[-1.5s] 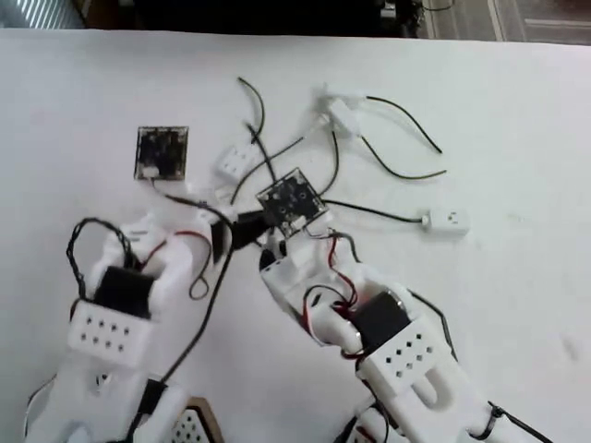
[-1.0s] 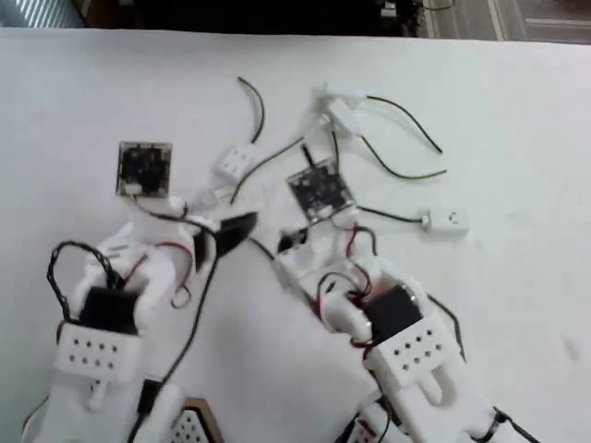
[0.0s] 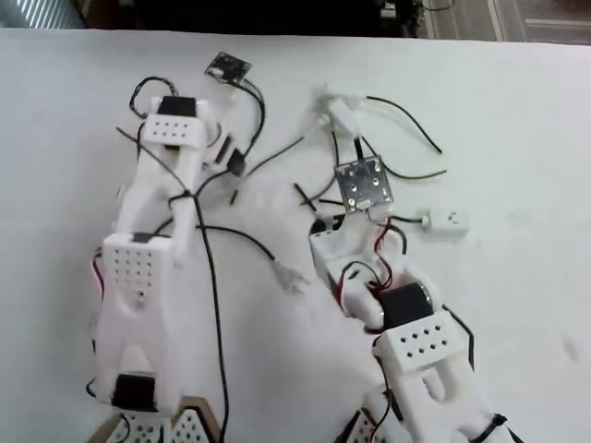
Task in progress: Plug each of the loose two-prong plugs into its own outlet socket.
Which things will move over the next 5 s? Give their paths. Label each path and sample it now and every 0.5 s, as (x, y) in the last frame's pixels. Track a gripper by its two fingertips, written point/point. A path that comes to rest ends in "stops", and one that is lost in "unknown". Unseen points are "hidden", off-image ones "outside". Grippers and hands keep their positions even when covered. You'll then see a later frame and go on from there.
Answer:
white outlet socket with curved black cord: (238, 161) hidden hidden hidden hidden hidden (238, 279) stops
white two-prong plug with black cord: (330, 220) (330, 220) (330, 220) (330, 220) (330, 220) (343, 213) (329, 222) (270, 262) (246, 277) (236, 282) (230, 285)
left gripper: (216, 159)/(242, 173) (215, 150)/(237, 162) (215, 142)/(231, 151) (206, 166)/(222, 175) (193, 212)/(210, 222) (217, 277)/(237, 290) (202, 269)/(243, 287) (134, 253)/(188, 257) (115, 258)/(171, 254) (116, 259)/(172, 255) (118, 263)/(175, 260)
right gripper: (318, 221)/(339, 217) (318, 221)/(339, 217) (318, 222)/(339, 218) (318, 222)/(339, 218) (318, 222)/(339, 218) (332, 214)/(354, 211) (319, 224)/(339, 220) (260, 269)/(278, 260) (239, 288)/(256, 276) (233, 293)/(249, 279) (236, 293)/(253, 279)

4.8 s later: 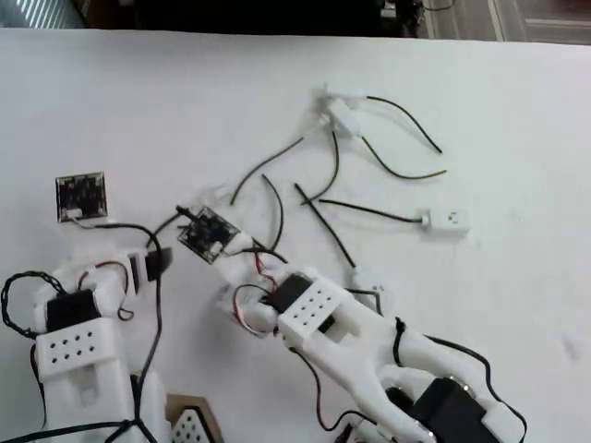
white outlet socket with curved black cord: (238, 279) (239, 278) (240, 277) (241, 277) (241, 277) (241, 277) hidden hidden (233, 192) (233, 141) (246, 138)
white two-prong plug with black cord: (231, 285) (230, 286) (229, 286) (228, 286) hidden hidden hidden hidden hidden hidden (241, 137)
left gripper: (116, 260)/(172, 256) (121, 268)/(179, 267) (126, 275)/(187, 279) (133, 286)/(198, 300) (175, 284)/(230, 301) (211, 282)/(253, 302) (223, 284)/(241, 298) (220, 261)/(240, 274) (216, 219)/(238, 230) (221, 163)/(245, 170) (227, 136)/(269, 144)
right gripper: (229, 295)/(246, 281) (247, 289)/(264, 276) (265, 282)/(283, 270) (295, 271)/(316, 261) (309, 264)/(329, 255) (322, 257)/(343, 250) (336, 253)/(357, 246) (362, 244)/(383, 241) (378, 238)/(399, 237) stops

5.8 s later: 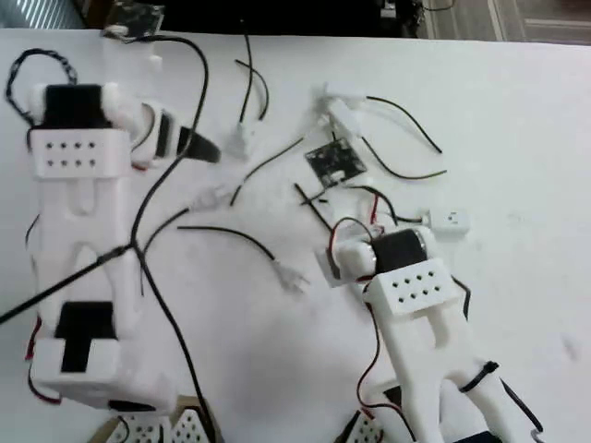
white two-prong plug with black cord: (286, 274) (286, 274) (286, 274) (286, 274) (288, 276) (293, 281) (295, 283) (298, 287) (299, 288) (291, 261) (285, 234)
left gripper: (150, 143)/(220, 157) (109, 197)/(188, 199) (126, 262)/(194, 264) (128, 266)/(196, 268) (128, 266)/(197, 268) (129, 267)/(197, 269) (129, 267)/(197, 269) (129, 267)/(197, 269) (129, 267)/(197, 269) (129, 265)/(197, 266) (133, 246)/(205, 247)
right gripper: (332, 270)/(353, 260) (292, 275)/(315, 261) (266, 287)/(299, 261) (280, 283)/(311, 258) (281, 281)/(312, 258) (288, 292)/(315, 264) (292, 298)/(319, 267) (295, 304)/(319, 274) (296, 307)/(319, 278) (286, 279)/(305, 262) (282, 252)/(301, 240)

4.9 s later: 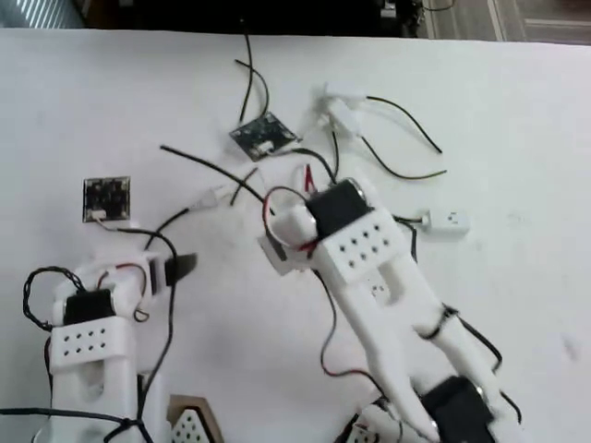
white two-prong plug with black cord: (285, 233) (285, 238) (284, 244) (280, 246) (267, 261) (272, 270) (322, 223) (367, 209) (413, 194) (449, 183) (449, 183)
white outlet socket with straight black cord: (369, 285) hidden hidden hidden (369, 285) (369, 285) hidden hidden hidden (368, 285) (339, 300)
left gripper: (127, 256)/(197, 257) (159, 207)/(239, 210) (191, 210)/(269, 225) (188, 213)/(268, 240) (192, 210)/(260, 223) (214, 227)/(283, 254) (188, 220)/(258, 239) (233, 222)/(293, 242) (277, 224)/(328, 245) (315, 231)/(354, 252) (312, 256)/(331, 270)
right gripper: (284, 254)/(303, 241) (275, 243)/(295, 235) (275, 250)/(297, 241) (272, 258)/(294, 244) (258, 264)/(281, 253) (262, 280)/(284, 261) (312, 227)/(336, 219) (356, 208)/(378, 206) (399, 188)/(421, 192) (434, 173)/(454, 182) (434, 173)/(454, 182)

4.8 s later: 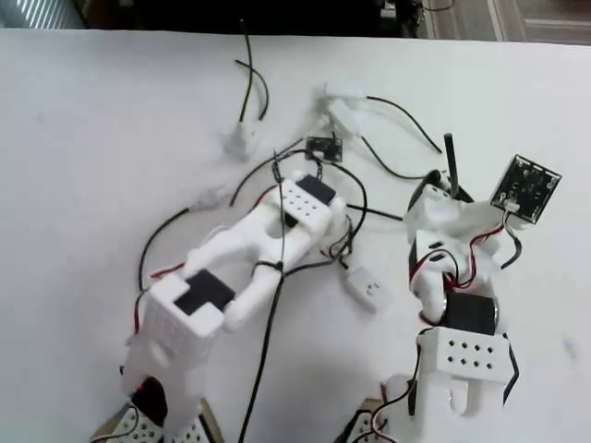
white two-prong plug with black cord: (449, 183) (449, 183) (449, 183) (446, 182) (444, 182) (442, 182) (442, 182) (442, 182) (442, 182) (442, 182) (435, 182)
white outlet socket with straight black cord: (366, 285) (300, 323) (260, 275) (263, 275) (267, 275) (260, 275) (263, 280) (263, 280) (252, 268) (242, 258) (233, 253)
left gripper: (323, 249)/(345, 267) (295, 266)/(308, 274) (251, 219)/(265, 224) (253, 235)/(269, 243) (254, 250)/(273, 263) (248, 263)/(269, 276) (200, 254)/(250, 272) (248, 297)/(303, 336) (219, 281)/(271, 310) (188, 268)/(240, 286) (178, 258)/(230, 273)
right gripper: (434, 173)/(454, 182) (434, 173)/(454, 182) (434, 173)/(454, 182) (431, 172)/(452, 181) (429, 171)/(450, 180) (427, 171)/(448, 180) (427, 171)/(448, 180) (427, 171)/(448, 180) (427, 171)/(448, 180) (427, 171)/(448, 180) (420, 171)/(442, 180)

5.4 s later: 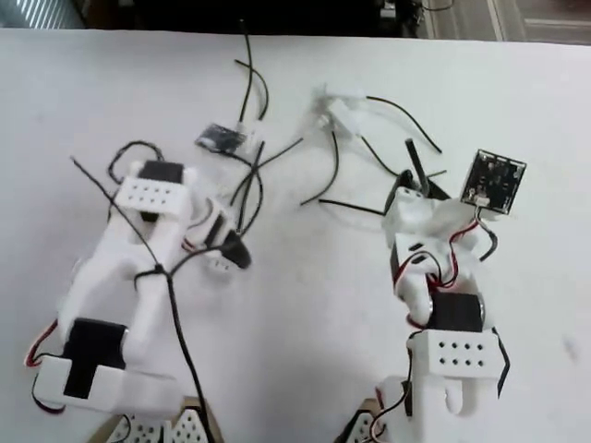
white two-prong plug with black cord: (419, 183) (417, 183) (417, 183) (417, 183) (390, 186) (315, 215) (275, 243) (260, 257) (263, 254) stops
white outlet socket with straight black cord: (226, 253) (234, 253) (250, 251) (271, 250) (272, 252) (272, 252) (273, 254) (275, 255) stops
left gripper: (198, 247)/(248, 267) (220, 256)/(245, 270) (242, 256)/(262, 271) (259, 247)/(291, 267) (221, 215)/(268, 233) (148, 239)/(200, 243) (132, 256)/(183, 258) (132, 263)/(181, 267) stops
right gripper: (406, 172)/(429, 179) (404, 173)/(428, 180) (404, 173)/(428, 180) (404, 173)/(428, 180) (378, 179)/(399, 181) (308, 206)/(328, 197) (271, 244)/(290, 231) (258, 266)/(275, 252) (261, 263)/(279, 250) (265, 264)/(292, 241) (270, 266)/(323, 217)

